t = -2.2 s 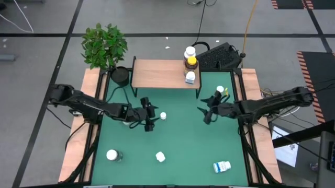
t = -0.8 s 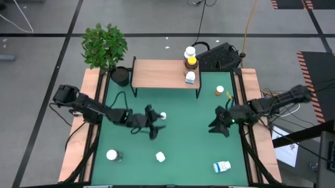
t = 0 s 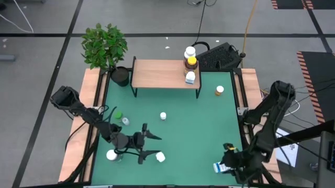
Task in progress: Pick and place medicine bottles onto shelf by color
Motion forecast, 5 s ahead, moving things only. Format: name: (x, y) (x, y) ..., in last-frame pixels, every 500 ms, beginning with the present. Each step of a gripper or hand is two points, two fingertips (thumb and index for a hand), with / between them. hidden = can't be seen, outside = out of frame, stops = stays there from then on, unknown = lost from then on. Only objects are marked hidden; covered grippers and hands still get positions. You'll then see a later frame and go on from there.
white bottle with blue label: (222, 167) (222, 167) (222, 167) (220, 165) (203, 151) (187, 136) (180, 130) (178, 127) (178, 127) (179, 127) (185, 126)
robot's left gripper: (162, 139)/(161, 151) (164, 132)/(164, 143) (164, 132)/(164, 143) (164, 131)/(165, 142) (171, 130)/(172, 140) (179, 126)/(181, 134) (178, 124)/(180, 131) (178, 126)/(180, 133) (178, 126)/(181, 133) (180, 126)/(181, 130) (188, 122)/(188, 128)
robot's right gripper: (224, 173)/(221, 165) (233, 172)/(231, 163) (230, 170)/(227, 162) (227, 166)/(225, 159) (205, 148)/(203, 143) (187, 132)/(185, 126) (183, 128)/(181, 123) (182, 126)/(180, 121) (182, 126)/(180, 121) (184, 127)/(183, 118) (194, 129)/(195, 122)

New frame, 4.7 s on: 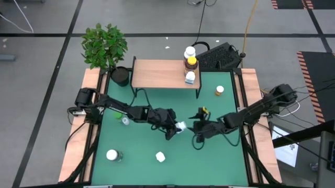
white bottle with blue label: (179, 127) (187, 125) (189, 127) (190, 130) (189, 129) (188, 129) (188, 129) (187, 126) (184, 117) (180, 106) (174, 86)
robot's left gripper: (181, 125)/(182, 130) (190, 122)/(190, 129) (193, 126)/(192, 132) (192, 125)/(191, 133) (188, 124)/(189, 136) (190, 123)/(191, 134) (190, 124)/(191, 132) (190, 121)/(191, 128) (186, 111)/(188, 118) (182, 102)/(183, 109) (174, 80)/(177, 87)
robot's right gripper: (188, 127)/(189, 119) (196, 131)/(195, 124) (187, 136)/(187, 128) (187, 135)/(187, 130) (189, 133)/(189, 128) (188, 133)/(188, 128) (187, 133)/(188, 128) (187, 132)/(188, 124) (194, 127)/(195, 120) stops

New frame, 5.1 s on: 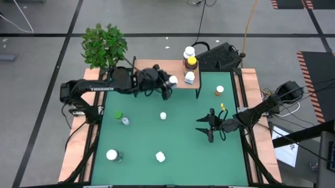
white bottle with blue label: (172, 81) (172, 63) (174, 63) (176, 63) (176, 62) stops
human hand: outside outside outside (162, 184)/(159, 173) (162, 182)/(159, 171) (160, 182)/(157, 170) (156, 186)/(154, 173) (154, 186)/(151, 172) (153, 187)/(150, 172) outside outside
robot's left gripper: (173, 76)/(176, 82) (171, 57)/(174, 63) (173, 57)/(176, 62) (177, 57)/(180, 62) (176, 56)/(178, 61) (175, 54)/(179, 62) (172, 51)/(177, 62) (169, 54)/(174, 64) (167, 52)/(173, 62) (174, 68)/(179, 78) (177, 67)/(184, 76)

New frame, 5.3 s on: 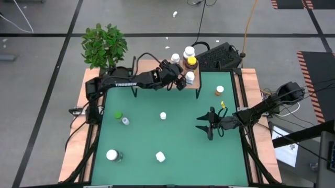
robot's left gripper: (177, 66)/(184, 75) (179, 69)/(185, 78) (169, 75)/(174, 85) (161, 102)/(165, 113) (162, 106)/(166, 116) (162, 108)/(165, 118) (163, 110)/(166, 118) (165, 111)/(167, 118) (164, 111)/(166, 119) (165, 113)/(166, 117) (173, 90)/(175, 95)

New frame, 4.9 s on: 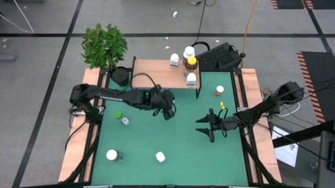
robot's left gripper: (171, 97)/(173, 102) (170, 63)/(174, 67) (170, 63)/(173, 66) (170, 63)/(173, 67) (170, 63)/(173, 67) (171, 65)/(174, 69) (171, 66)/(174, 70) (171, 65)/(175, 69) (170, 63)/(175, 69) (165, 66)/(171, 73) (168, 70)/(173, 76)

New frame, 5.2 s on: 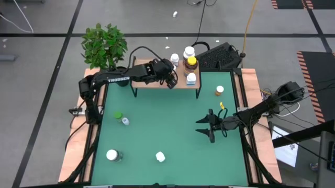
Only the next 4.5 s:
robot's left gripper: (167, 68)/(173, 74) (169, 66)/(175, 72) (171, 67)/(176, 73) (173, 65)/(178, 71) (171, 67)/(176, 72) (168, 65)/(173, 71) (166, 69)/(170, 75) (164, 71)/(168, 77) (167, 72)/(169, 75) (168, 73)/(170, 75)

